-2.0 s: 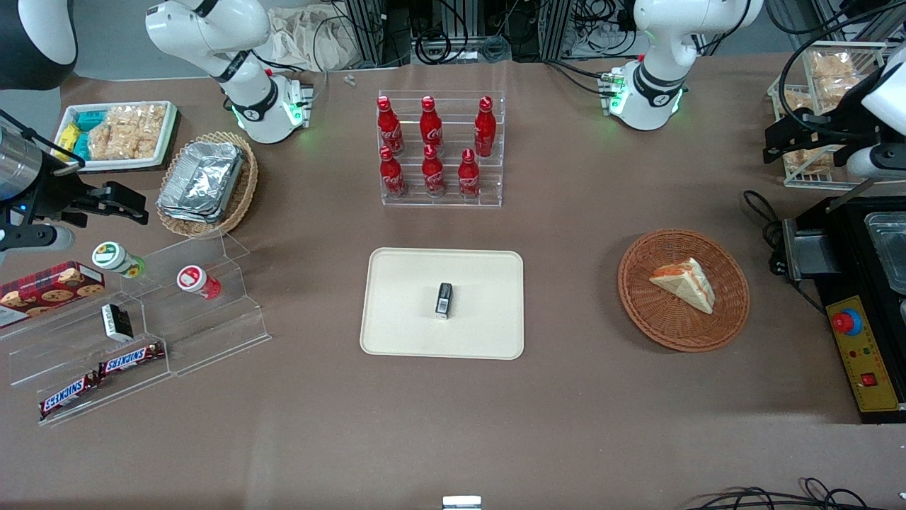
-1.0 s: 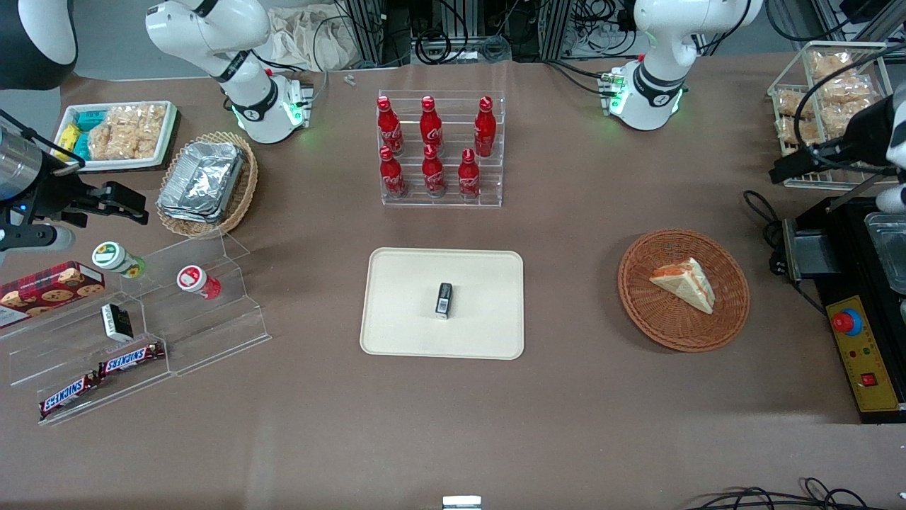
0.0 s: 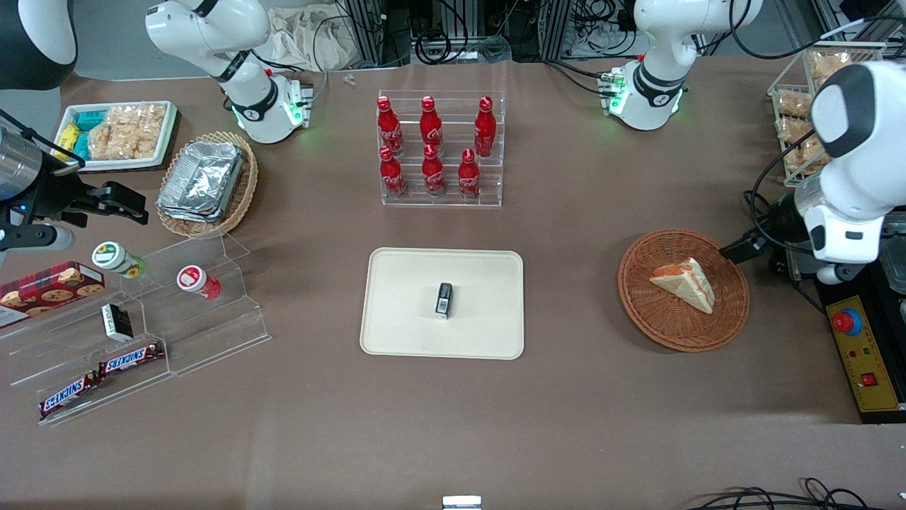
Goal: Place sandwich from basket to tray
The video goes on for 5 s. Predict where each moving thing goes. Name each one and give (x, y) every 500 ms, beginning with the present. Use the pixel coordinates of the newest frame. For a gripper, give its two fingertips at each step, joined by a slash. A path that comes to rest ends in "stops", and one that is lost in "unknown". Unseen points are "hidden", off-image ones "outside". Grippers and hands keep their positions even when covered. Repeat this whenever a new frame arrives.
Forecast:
triangular sandwich: (685, 283) (685, 283) (685, 283) (685, 283) (689, 282) (700, 280) (698, 266) (692, 273) (676, 277) (629, 274) (581, 270)
gripper: (731, 261)/(762, 231) (708, 277)/(732, 246) (691, 289)/(710, 258) (682, 293)/(701, 263) (682, 289)/(692, 272) (695, 286)/(702, 275) (695, 264)/(701, 258) (690, 268)/(698, 263) (673, 270)/(683, 266) (624, 265)/(634, 263) (573, 254)/(583, 251)

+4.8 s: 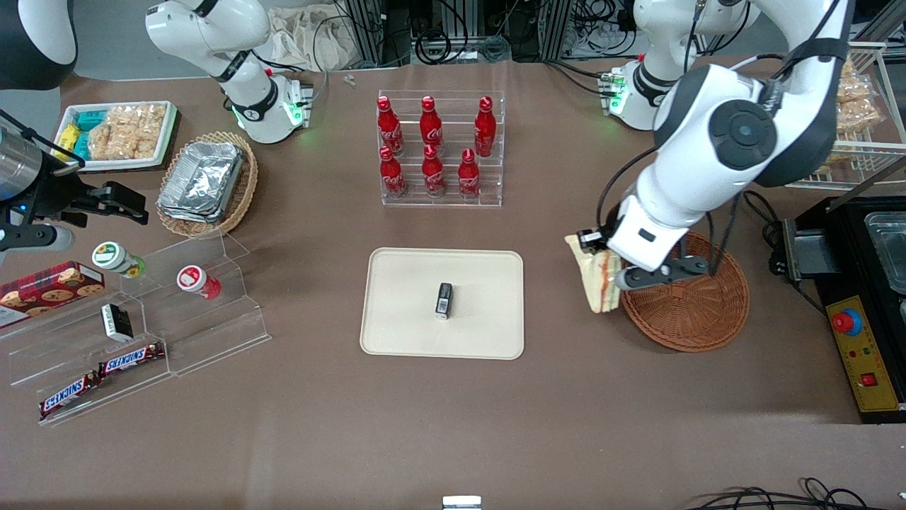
triangular sandwich: (596, 269) (550, 270) (513, 281) (502, 289) (496, 295) stops
gripper: (591, 259)/(601, 257) (541, 251)/(551, 250) (508, 263)/(517, 262) (499, 279)/(507, 279) (496, 285)/(504, 286) (500, 288)/(508, 289) (499, 289)/(508, 290) (487, 289)/(520, 290) (485, 291)/(523, 292) (481, 296)/(520, 296) (485, 289)/(528, 284)

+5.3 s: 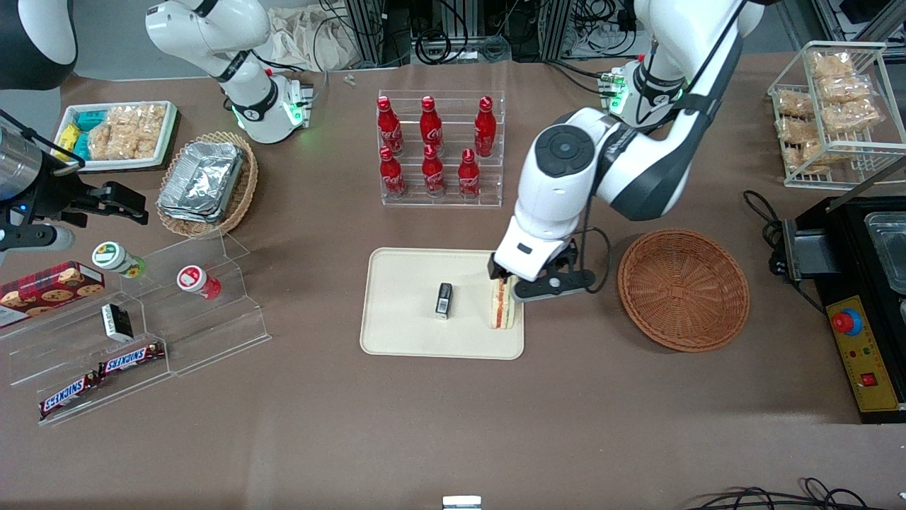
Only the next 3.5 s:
gripper: (505, 288)/(550, 279) (553, 291)/(600, 279) (635, 270)/(685, 258) (692, 250)/(745, 239) (708, 236)/(762, 226) (726, 229)/(780, 219) (738, 216)/(794, 209) (733, 214)/(789, 207)

